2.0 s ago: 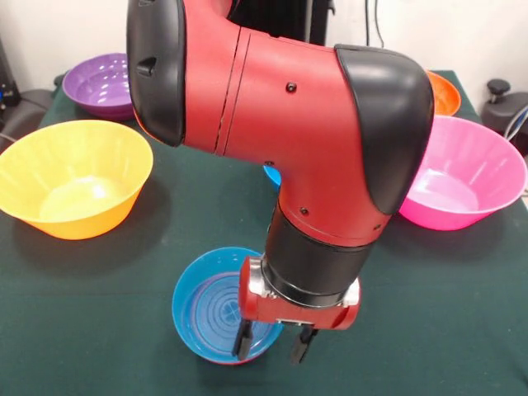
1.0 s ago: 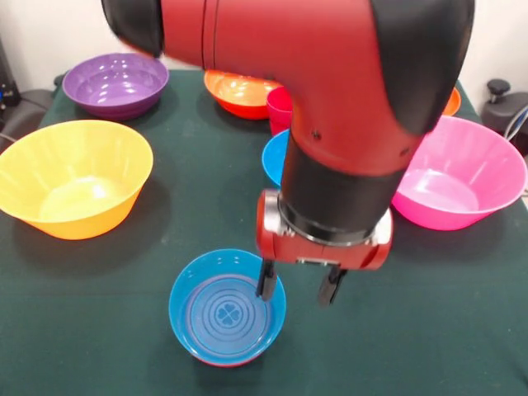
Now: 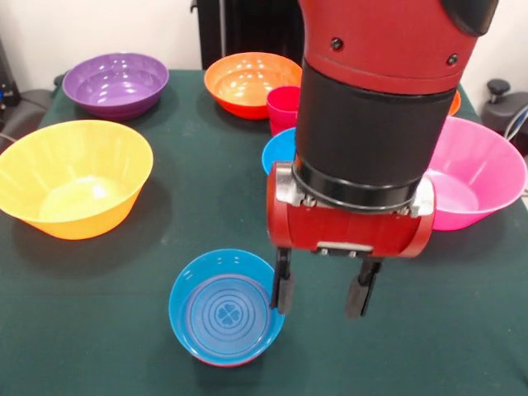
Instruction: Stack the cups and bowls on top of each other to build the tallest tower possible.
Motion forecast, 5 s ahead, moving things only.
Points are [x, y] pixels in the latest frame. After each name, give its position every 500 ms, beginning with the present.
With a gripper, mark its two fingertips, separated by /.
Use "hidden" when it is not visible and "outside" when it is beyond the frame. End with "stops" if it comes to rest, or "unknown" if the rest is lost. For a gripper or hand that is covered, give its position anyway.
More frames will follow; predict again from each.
gripper: [350, 314]/[295, 310] [319, 363]/[265, 357] outside/[234, 394] outside outside outside [254, 391]/[210, 390] [264, 358]/[221, 357] [244, 353]/[198, 352] [234, 361]/[189, 359] [245, 383]/[203, 382]

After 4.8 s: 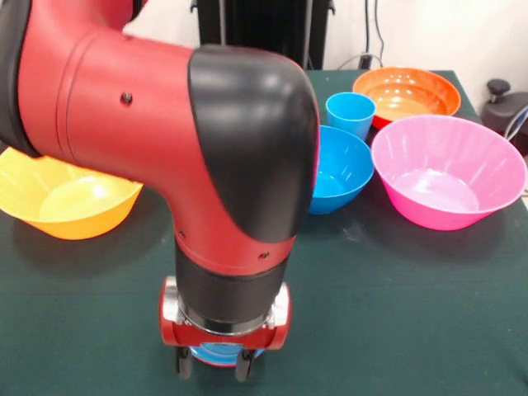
blue bowl with clover pattern: [227, 307] [228, 303] [229, 300] [228, 301] [228, 304] [227, 304] [227, 299] [228, 298] [229, 297] [228, 292] [227, 289]
small pink-red bowl: [227, 321] [227, 319] [228, 318] [228, 318] [228, 318] [227, 318] [226, 313] [226, 313] [227, 310] [226, 305] [224, 302]
gripper: [235, 373]/[191, 371] [258, 391]/[218, 389] [258, 388]/[220, 387] [258, 388]/[219, 387] [250, 392]/[211, 391] [244, 388]/[205, 386] [231, 370]/[192, 369] [245, 356]/[204, 355] [276, 351]/[235, 351] [270, 343]/[230, 342] [259, 346]/[219, 345]

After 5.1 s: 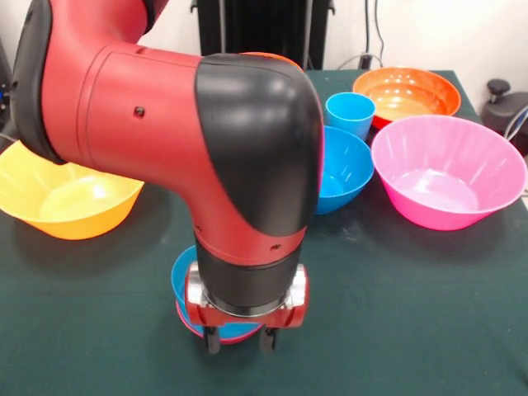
gripper: [260, 347]/[220, 346] [286, 360]/[245, 359] [304, 359]/[260, 359] [298, 347]/[252, 346] [287, 319]/[240, 315] [259, 273]/[213, 266] [250, 284]/[206, 278] [257, 303]/[215, 299] [247, 299]/[207, 295] [230, 298]/[188, 294] [236, 310]/[195, 307]

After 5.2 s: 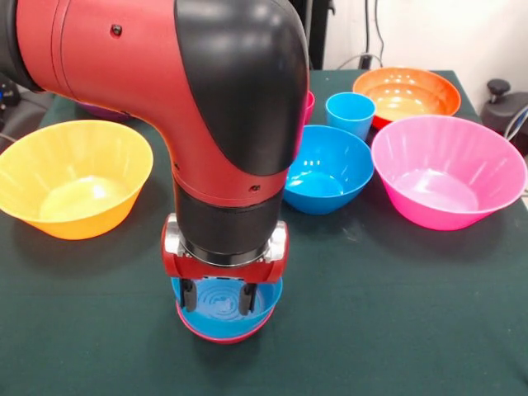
gripper: [241, 311]/[199, 308] [247, 312]/[205, 309] [249, 313]/[208, 311] [251, 320]/[210, 318] [243, 326]/[201, 324] [233, 320]/[192, 317] [236, 309]/[193, 306] [271, 283]/[225, 281] [365, 240]/[321, 240] [392, 215]/[352, 214] [312, 165]/[277, 160]

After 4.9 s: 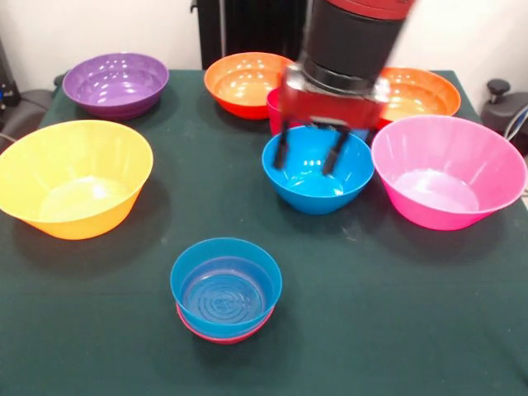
gripper: [322, 172]/[286, 168] [245, 116]/[214, 109] [238, 80]/[211, 74] [264, 66]/[239, 62] [289, 58]/[266, 55] [315, 58]/[292, 55] [324, 61]/[302, 58] [330, 68]/[309, 65] [338, 73]/[317, 70] [340, 75]/[318, 72] [345, 76]/[321, 73]

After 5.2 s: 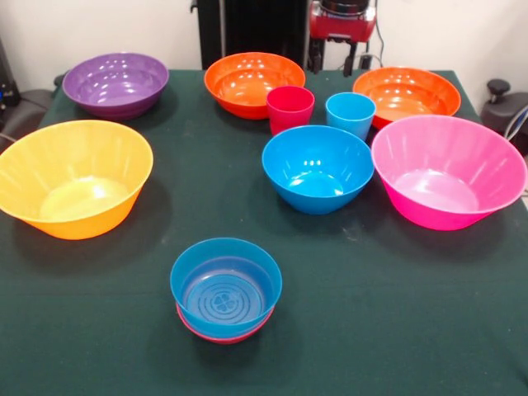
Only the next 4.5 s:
gripper: [345, 75]/[322, 73] [345, 74]/[321, 71] [346, 84]/[322, 81] [346, 91]/[323, 89] [345, 94]/[322, 92] [345, 95]/[321, 93] [347, 94]/[323, 91] [339, 97]/[314, 94] [337, 94]/[312, 91] [347, 80]/[321, 77]

